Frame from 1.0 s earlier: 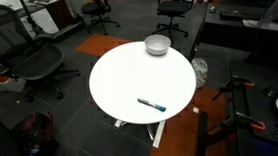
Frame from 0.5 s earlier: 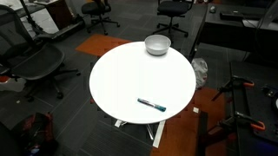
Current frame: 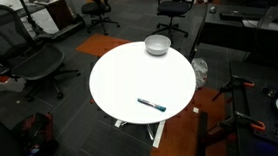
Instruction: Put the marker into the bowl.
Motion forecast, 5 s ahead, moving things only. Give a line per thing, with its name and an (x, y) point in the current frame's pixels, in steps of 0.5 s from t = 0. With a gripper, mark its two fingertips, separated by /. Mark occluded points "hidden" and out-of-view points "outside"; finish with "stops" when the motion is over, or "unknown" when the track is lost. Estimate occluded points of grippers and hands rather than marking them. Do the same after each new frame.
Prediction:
gripper: (271, 5)/outside (251, 36)/(260, 53) (222, 64)/(224, 86) (198, 80)/(197, 101) (180, 85)/(176, 105) (168, 89)/(162, 108) (162, 94)/(157, 113) (159, 95)/(153, 113) (156, 97)/(150, 112) (152, 102)/(150, 108) (151, 102)/(150, 105)

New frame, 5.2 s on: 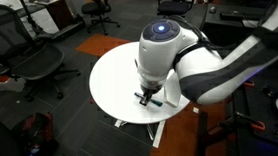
teal-capped marker: (149, 100) (142, 77) (143, 54) (147, 40) (151, 32) (156, 24) (156, 29) (157, 37) (157, 45) stops
gripper: (148, 97)/(147, 100) (142, 75)/(140, 77) (143, 52)/(141, 54) (149, 34)/(146, 36) (155, 24)/(152, 25) (159, 25)/(157, 26) (161, 31)/(158, 32) (159, 36)/(157, 37) (161, 36)/(153, 37) (161, 27)/(147, 29) (167, 16)/(154, 21)

